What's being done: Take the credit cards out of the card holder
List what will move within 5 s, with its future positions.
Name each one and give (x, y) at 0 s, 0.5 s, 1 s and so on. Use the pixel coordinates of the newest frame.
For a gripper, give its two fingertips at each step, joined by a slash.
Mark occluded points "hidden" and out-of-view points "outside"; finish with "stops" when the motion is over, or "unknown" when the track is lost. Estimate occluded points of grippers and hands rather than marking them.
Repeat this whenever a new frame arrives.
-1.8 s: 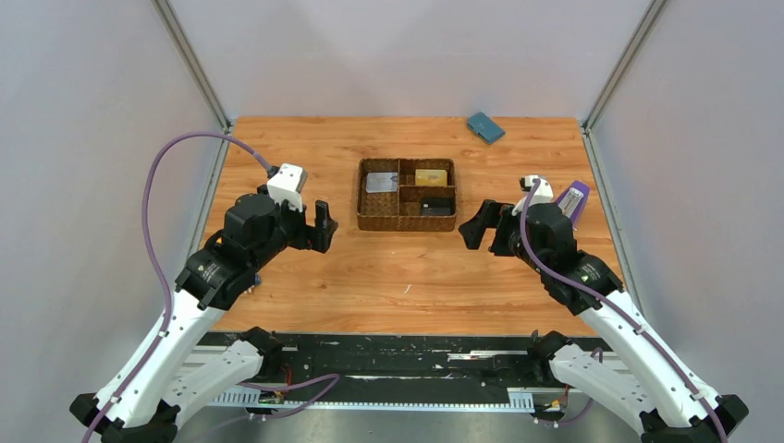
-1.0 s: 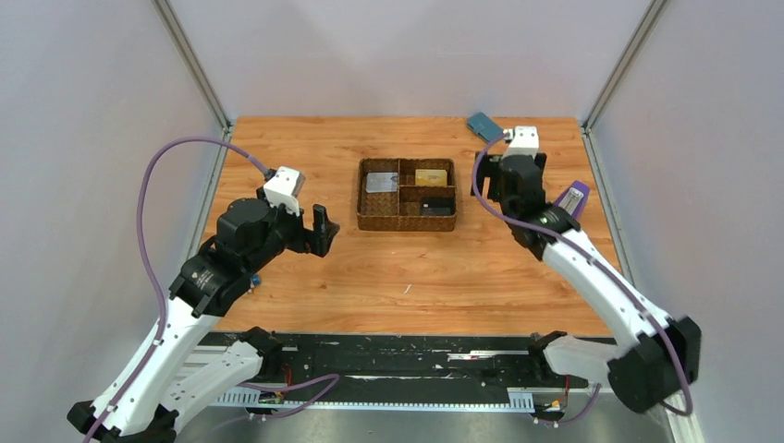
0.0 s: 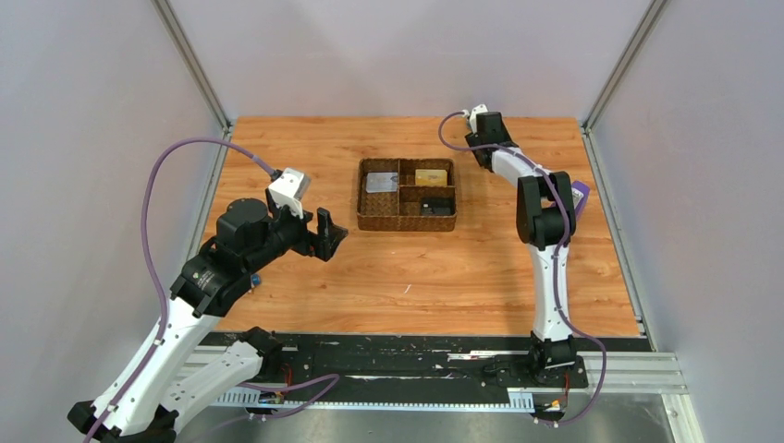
blue card holder: hidden hidden (489, 127) (491, 127) hidden hidden (420, 259) (401, 278) (399, 293) stops
robot's left gripper: (315, 215)/(346, 229) (316, 216)/(348, 229) (318, 216)/(350, 230) (319, 216)/(350, 230) (316, 215)/(347, 228) (312, 214)/(345, 226) (319, 226)/(350, 236) (321, 237)/(351, 243) (330, 253)/(359, 257) (338, 254)/(365, 258) (306, 244)/(338, 249)
robot's right gripper: (491, 155)/(509, 147) (490, 145)/(505, 135) (492, 138)/(495, 136) (495, 140)/(495, 140) (502, 155)/(503, 155) (502, 164)/(504, 164) (440, 246)/(441, 246) (408, 289)/(409, 289) (413, 303)/(414, 303) (420, 295)/(427, 295) (396, 290)/(405, 290)

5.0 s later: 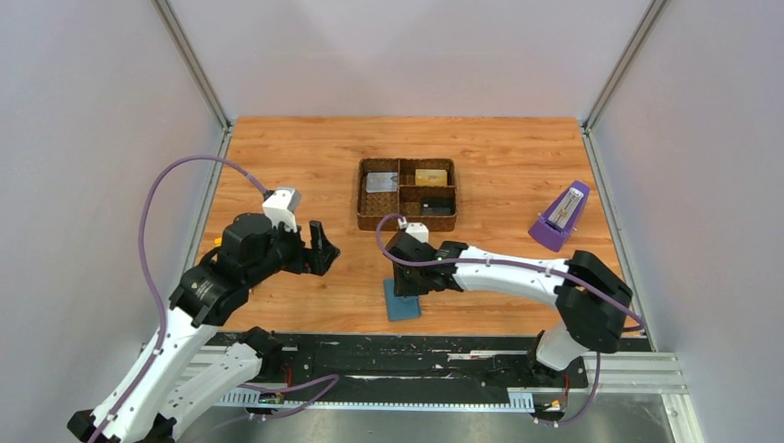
robot's left gripper: (307, 244)/(338, 249) (297, 243)/(330, 248) (298, 243)/(331, 249) (321, 253)/(349, 259) (344, 277)/(367, 277) (368, 287)/(387, 284) (382, 292)/(391, 290) (375, 294)/(389, 291) (374, 289)/(395, 288) stops

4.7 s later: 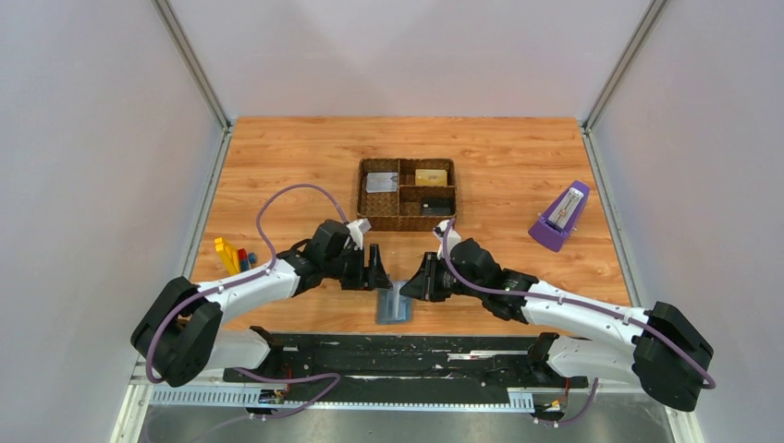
blue card holder: (394, 302) (387, 303) (379, 303) (376, 303) (375, 303) (379, 293) (384, 286) (386, 290) (388, 294) (390, 296) (396, 296)
robot's left gripper: (373, 287)/(392, 287) (371, 287)/(387, 287) (377, 285)/(380, 285) (377, 285)/(379, 285) (375, 284)/(378, 284) (369, 281)/(375, 281) (361, 283)/(376, 283) (355, 283)/(373, 281) (356, 282)/(373, 281) stops
robot's right gripper: (400, 290)/(402, 290) (401, 288)/(406, 288) (396, 299)/(415, 300) (384, 303)/(406, 304) (389, 303)/(396, 304) (399, 298)/(400, 298) (403, 291)/(405, 291) (404, 285)/(406, 284) (398, 289)/(399, 288) (419, 290)/(423, 288) (432, 293)/(437, 291)

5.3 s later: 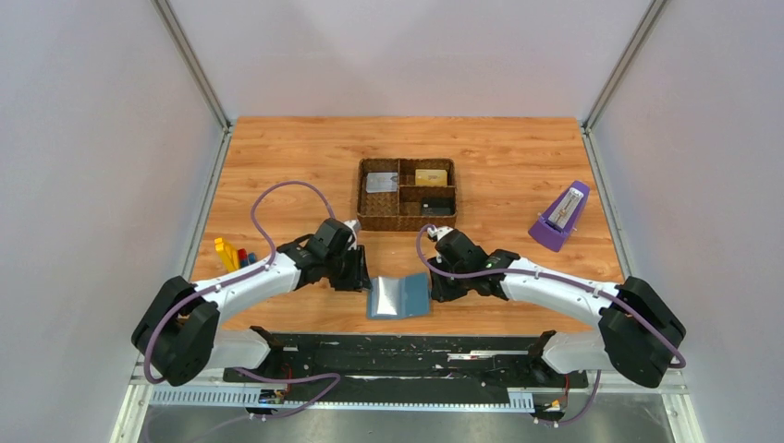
robot's left gripper: (363, 288)/(372, 288) (367, 290)/(373, 290) (370, 289)/(375, 289) (380, 287)/(384, 287) (396, 282)/(400, 281) (403, 290)/(407, 289) (401, 289)/(405, 289) (388, 278)/(393, 278) (400, 283)/(405, 283) (409, 286)/(414, 286) (407, 286)/(411, 285)
robot's right gripper: (433, 295)/(438, 293) (432, 294)/(437, 292) (432, 292)/(437, 291) (431, 291)/(437, 289) (429, 285)/(442, 282) (413, 280)/(421, 278) (397, 294)/(403, 294) (402, 300)/(407, 300) (402, 288)/(409, 288) (394, 295)/(399, 295) (398, 299)/(402, 299)

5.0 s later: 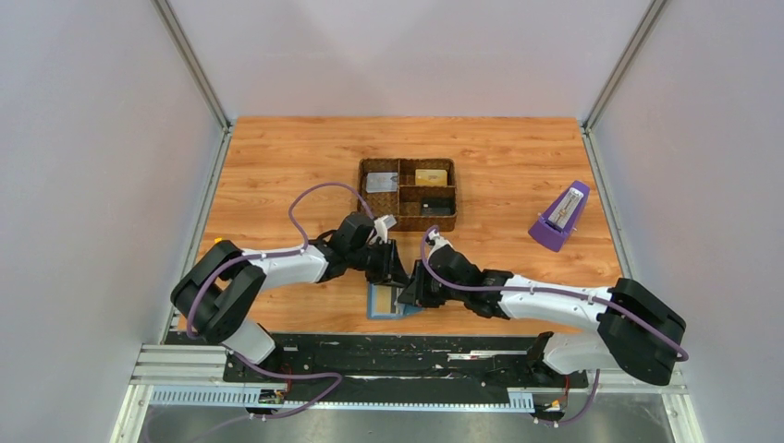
robot's left gripper: (406, 285)/(411, 284) (398, 279)/(404, 278) (413, 282)/(416, 281) (420, 286)/(423, 285) (406, 275)/(410, 275) (384, 288)/(388, 288) (381, 293)/(384, 293) stops
robot's right gripper: (399, 299)/(403, 299) (409, 301)/(414, 302) (410, 296)/(414, 296) (400, 304)/(403, 304) (412, 309)/(415, 309) (404, 300)/(408, 300) stops

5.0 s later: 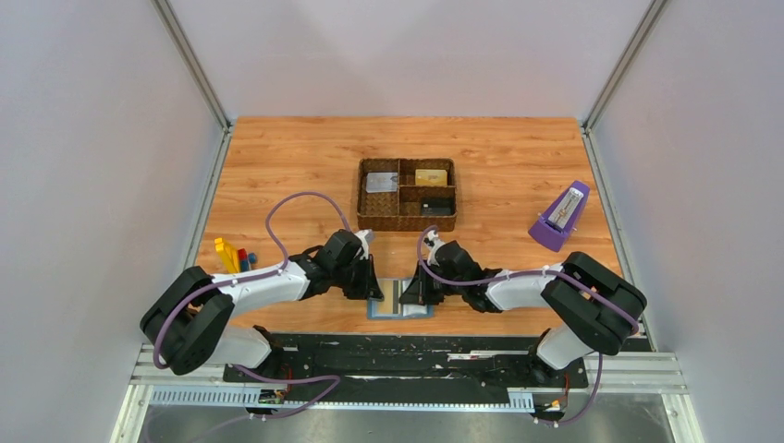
gold credit card: (387, 296) (388, 296) (388, 296) (389, 296) (393, 295) (401, 290) (410, 286) (412, 272) (408, 252) (401, 249) (405, 260)
robot's left gripper: (382, 297)/(382, 297) (373, 300)/(374, 300) (372, 302)/(373, 302) (374, 302)/(374, 302) (374, 302)/(375, 302) (377, 301)/(377, 301) (378, 301)/(379, 301) (374, 281)/(389, 280) (372, 253)/(395, 247) (385, 252)/(403, 241) (398, 257)/(398, 257)
robot's right gripper: (400, 299)/(400, 299) (399, 299)/(402, 300) (398, 298)/(402, 298) (397, 297)/(401, 298) (401, 296)/(401, 296) (408, 293)/(409, 293) (418, 293)/(418, 293) (423, 266)/(424, 266) (418, 259)/(419, 258) (413, 259)/(414, 258) (407, 280)/(416, 266)

